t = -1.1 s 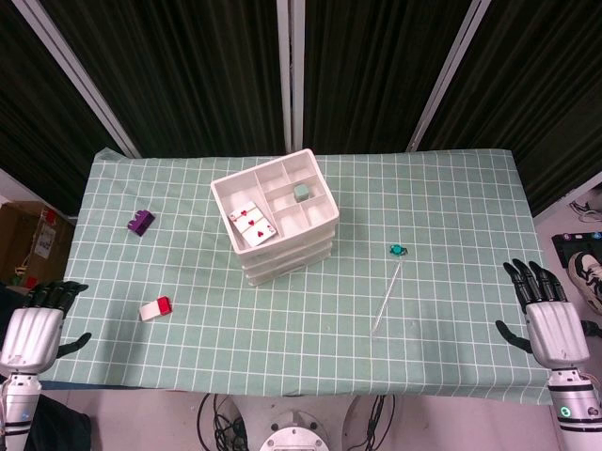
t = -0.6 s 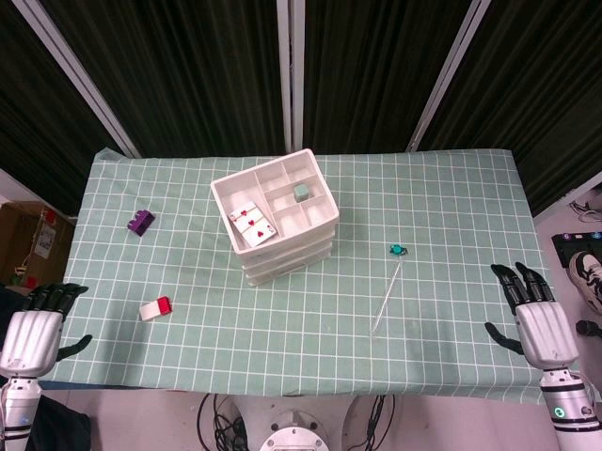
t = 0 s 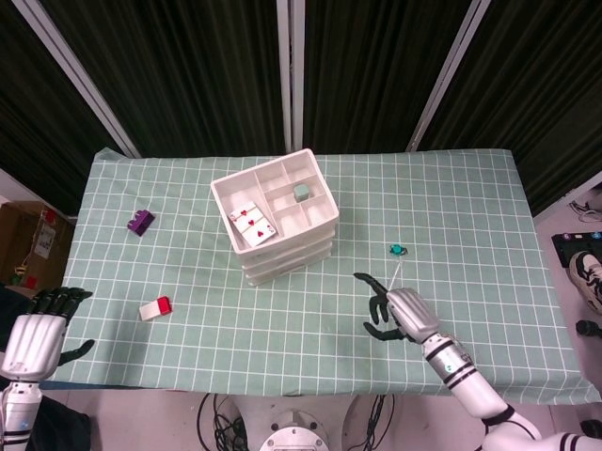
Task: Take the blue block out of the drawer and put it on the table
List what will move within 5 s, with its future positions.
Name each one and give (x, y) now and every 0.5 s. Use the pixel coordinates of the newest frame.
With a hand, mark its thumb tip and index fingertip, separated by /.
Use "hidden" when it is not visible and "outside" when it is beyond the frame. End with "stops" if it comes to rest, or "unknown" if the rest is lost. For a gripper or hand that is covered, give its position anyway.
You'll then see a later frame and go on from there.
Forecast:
blue block: hidden hidden hidden (259, 262) (259, 266) (259, 270) (259, 272) (262, 284) (264, 293) stops
clear plastic drawer: (281, 241) (281, 241) (278, 241) (275, 248) (277, 257) (277, 262) (278, 265) (281, 278) (283, 287) stops
white die: hidden hidden hidden (277, 261) (278, 266) (278, 271) (279, 274) (281, 288) (283, 297) (283, 297) hidden
green and white tube: hidden hidden hidden hidden hidden hidden hidden hidden (305, 288) (309, 302) hidden
left robot hand: (93, 341)/(91, 293) (90, 339)/(88, 291) (89, 339)/(87, 292) (88, 340)/(86, 293) (88, 341)/(86, 294) (89, 340)/(87, 293) (90, 340)/(87, 293) (91, 339)/(88, 292) (87, 339)/(84, 291) (83, 341)/(78, 294) (80, 342)/(74, 295)
right robot hand: (365, 324)/(355, 274) (304, 303)/(288, 266) (289, 297)/(273, 264) (284, 303)/(269, 272) (292, 320)/(276, 282) (306, 321)/(289, 277) (319, 303)/(304, 267) (325, 319)/(308, 291) (329, 319)/(306, 283) (301, 303)/(271, 275) (268, 300)/(245, 278)

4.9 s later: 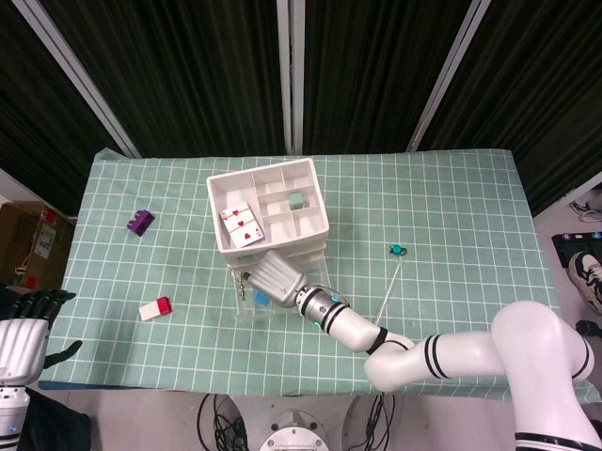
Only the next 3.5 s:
blue block: (263, 295) (262, 295) (262, 294) (323, 284) (370, 290) (362, 291) stops
left robot hand: (80, 342)/(74, 295) (78, 343)/(72, 295) (79, 341)/(72, 294) (85, 336)/(79, 289) (91, 337)/(87, 290) (92, 338)/(88, 291) (99, 336)/(94, 288) (105, 335)/(102, 288)
right robot hand: (268, 300)/(245, 277) (266, 301)/(242, 280) (266, 300)/(242, 279) (328, 290)/(309, 266) (374, 297)/(358, 272) (375, 297)/(355, 265) (420, 305)/(404, 255) (474, 321)/(473, 265)

